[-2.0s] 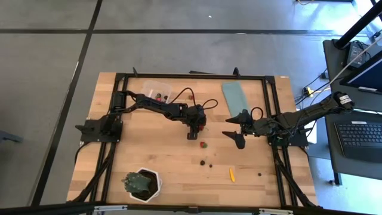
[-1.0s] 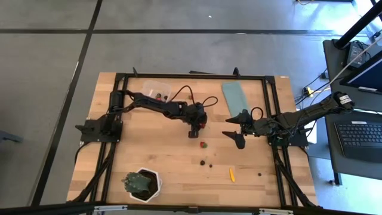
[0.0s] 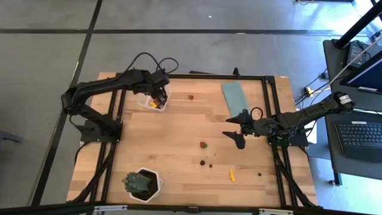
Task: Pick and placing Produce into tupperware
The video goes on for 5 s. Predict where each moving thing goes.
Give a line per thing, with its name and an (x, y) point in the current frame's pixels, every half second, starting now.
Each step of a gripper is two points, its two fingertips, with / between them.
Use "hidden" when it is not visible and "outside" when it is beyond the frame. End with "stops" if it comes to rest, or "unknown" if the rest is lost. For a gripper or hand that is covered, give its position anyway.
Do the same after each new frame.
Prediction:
robot's left gripper: (155, 87)/(158, 91) (157, 96)/(160, 99) (157, 99)/(161, 102) (167, 93)/(171, 97) (191, 89)/(193, 93) (192, 90)/(195, 98) (190, 91)/(195, 98) (191, 89)/(195, 97) (191, 86)/(195, 93) (190, 87)/(195, 93) (187, 93)/(192, 99)

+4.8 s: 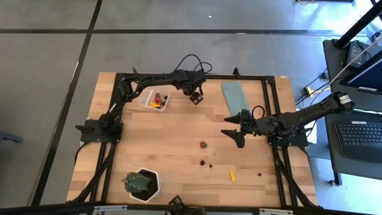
robot's left gripper: (189, 91)/(194, 97) (189, 94)/(193, 100) (189, 96)/(193, 102) (189, 97)/(193, 102) (189, 98)/(193, 102) (190, 99)/(191, 101) (190, 100)/(190, 100) (193, 93)/(193, 93) (171, 86)/(171, 86) (167, 94)/(167, 94) (161, 100)/(161, 100)

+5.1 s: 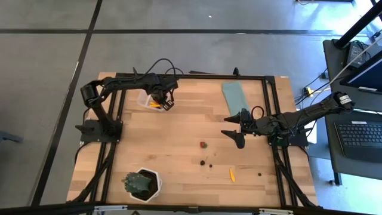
robot's left gripper: (161, 100)/(161, 100) (160, 98)/(161, 99) (158, 95)/(161, 98) (170, 93)/(175, 99) (174, 106)/(177, 114) (176, 118)/(177, 126) (177, 122)/(177, 129) (191, 131)/(191, 139) (205, 138)/(203, 146) (205, 141)/(203, 148) (204, 142)/(201, 149)
robot's right gripper: (221, 131)/(224, 120) (221, 131)/(224, 120) (221, 131)/(224, 120) (221, 130)/(223, 119) (219, 128)/(221, 117) (216, 126)/(220, 115) stops

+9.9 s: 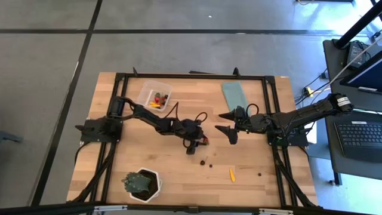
large strawberry: (206, 141) (201, 112) (169, 87) (149, 92) (148, 95) (147, 97) hidden hidden (147, 102) stops
robot's left gripper: (208, 139)/(207, 144) (203, 110)/(203, 115) (169, 84)/(171, 90) (149, 90)/(152, 94) (145, 98)/(149, 100) (145, 97)/(149, 100) (156, 96)/(159, 100) (173, 113)/(172, 123) (191, 136)/(188, 146) (207, 149)/(206, 160) (207, 153)/(206, 163)

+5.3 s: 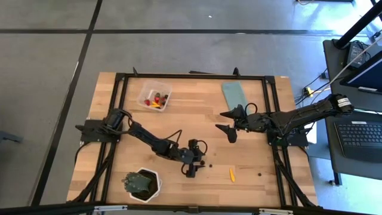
blackberry: (202, 162) (202, 162) (202, 162) (203, 161) (203, 150) (185, 118) (158, 91) hidden hidden hidden hidden
robot's left gripper: (206, 155)/(205, 166) (205, 156)/(205, 166) (206, 156)/(206, 166) (206, 159)/(206, 163) (207, 156)/(207, 160) (192, 110)/(193, 114) (147, 84)/(150, 88) (143, 93)/(146, 95) (148, 94)/(151, 98) (162, 90)/(164, 92) (184, 115)/(185, 121)

